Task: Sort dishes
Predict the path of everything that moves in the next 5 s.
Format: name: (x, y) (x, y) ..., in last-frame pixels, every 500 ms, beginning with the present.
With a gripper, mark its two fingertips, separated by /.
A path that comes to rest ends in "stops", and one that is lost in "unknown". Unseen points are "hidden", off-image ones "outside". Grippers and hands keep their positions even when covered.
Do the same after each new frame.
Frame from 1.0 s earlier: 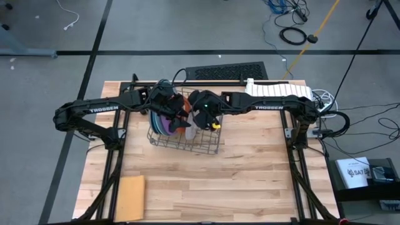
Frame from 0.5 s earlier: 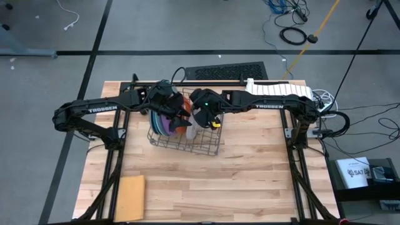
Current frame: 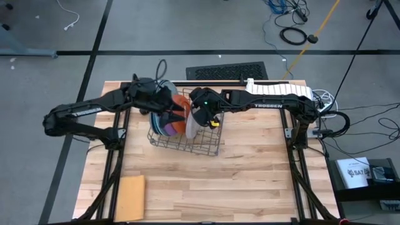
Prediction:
robot's left gripper: (185, 110)/(185, 119) (179, 109)/(178, 118) (179, 112)/(178, 122) (179, 112)/(178, 122) (179, 112)/(178, 122) (179, 112)/(177, 122) (177, 112)/(176, 122) (169, 115)/(170, 121) (159, 129)/(159, 129) (153, 135)/(153, 136) (154, 138)/(154, 138)
robot's right gripper: (198, 117)/(194, 111) (197, 111)/(193, 105) (196, 111)/(191, 102) (190, 106)/(186, 96) (183, 113)/(179, 103) (190, 122)/(186, 111) (207, 146)/(204, 134) (207, 165)/(205, 162) (218, 152)/(218, 152) (248, 141)/(248, 141) (252, 143)/(252, 143)

